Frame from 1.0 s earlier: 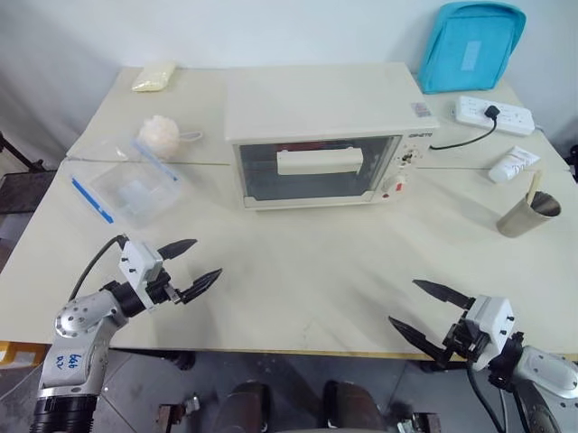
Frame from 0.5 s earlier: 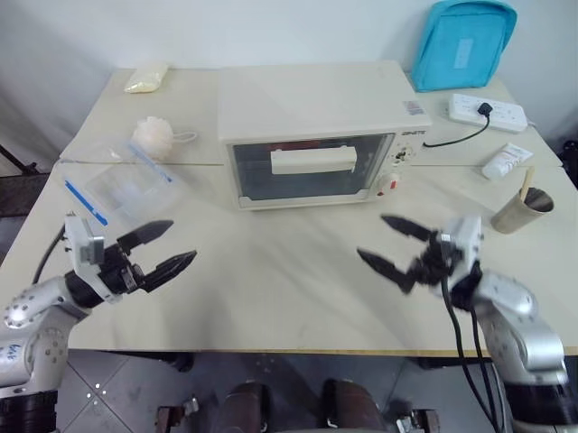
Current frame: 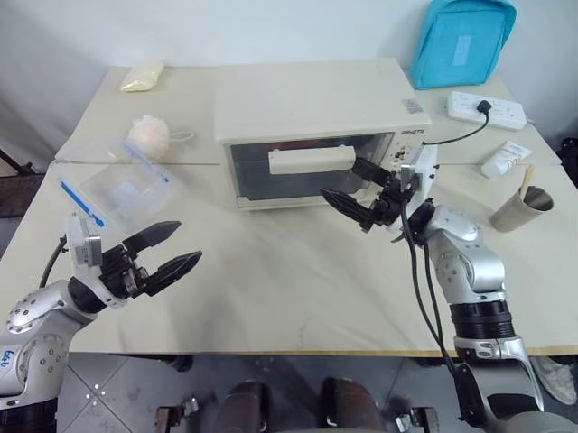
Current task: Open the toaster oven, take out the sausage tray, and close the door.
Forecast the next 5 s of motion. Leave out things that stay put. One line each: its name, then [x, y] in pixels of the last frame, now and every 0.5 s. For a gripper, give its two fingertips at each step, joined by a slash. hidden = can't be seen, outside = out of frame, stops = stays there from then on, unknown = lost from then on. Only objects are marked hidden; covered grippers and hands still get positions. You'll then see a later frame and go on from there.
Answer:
glass oven door with white handle: [307, 169] [311, 197] [309, 196] [317, 227] [303, 239] [300, 240] [298, 240] [295, 237] [291, 234] [292, 233] [296, 232]
metal baking tray: [298, 137] [298, 137] [295, 135] [306, 135] [290, 135] [288, 135] [286, 135] [286, 134] [287, 148] [294, 185] [299, 205]
red sausage: [292, 145] [292, 145] [288, 144] [300, 144] [283, 144] [281, 144] [279, 144] [280, 143] [280, 158] [288, 198] [293, 219]
red sausage: hidden hidden hidden hidden hidden hidden hidden [294, 129] [295, 141] [305, 176] [307, 194]
left gripper: [182, 223]/[202, 252] [180, 194]/[201, 216] [238, 180]/[241, 184] [255, 217]/[256, 220] [252, 233]/[257, 240] [195, 218]/[223, 240] [199, 197]/[231, 224] [215, 166]/[245, 193] [219, 152]/[247, 177] [218, 158]/[242, 180] [217, 195]/[229, 199]
right gripper: [338, 158]/[320, 189] [338, 207]/[322, 255] [336, 206]/[323, 254] [399, 251]/[377, 289] [388, 180]/[358, 218] [336, 144]/[328, 163] [312, 141]/[310, 149] [308, 142]/[308, 148] [307, 163]/[308, 169] [316, 206]/[318, 214] [322, 224]/[326, 232]

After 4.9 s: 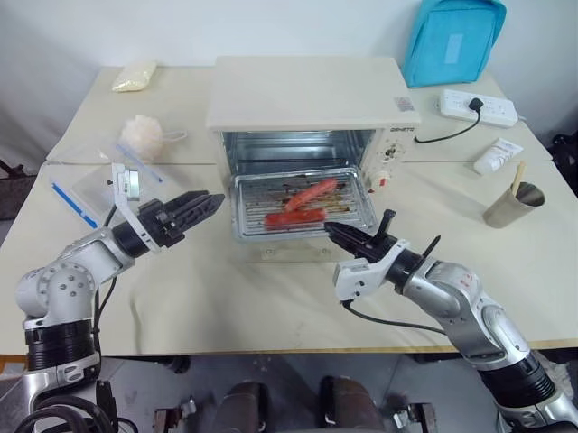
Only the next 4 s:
glass oven door with white handle: [295, 232] [299, 232] [300, 232] [300, 232] [301, 224] [304, 185] [310, 168] [314, 166] [319, 166]
metal baking tray: [302, 203] [286, 213] [237, 230] [188, 246] [139, 251] [123, 246] [168, 258] [261, 258] [315, 270]
red sausage: [295, 217] [282, 227] [239, 243] [196, 259] [155, 260] [141, 255] [180, 269] [257, 272] [308, 283]
red sausage: [311, 193] [294, 199] [246, 214] [197, 228] [146, 230] [129, 226] [174, 238] [268, 247] [334, 276]
left gripper: [209, 191]/[225, 195] [248, 212]/[244, 217] [203, 236]/[201, 242] [157, 260]/[158, 266] [111, 272]/[117, 279] [98, 271]/[104, 277] [137, 273]/[140, 279] [224, 256]/[222, 262] [283, 255]/[280, 259]
right gripper: [324, 223]/[328, 231] [313, 230]/[318, 238] [338, 242]/[341, 248] [363, 254]/[364, 258] [371, 248]/[371, 252] [364, 195]/[364, 198] [377, 214]/[372, 233] [420, 255]/[404, 296] [439, 278]/[417, 323]

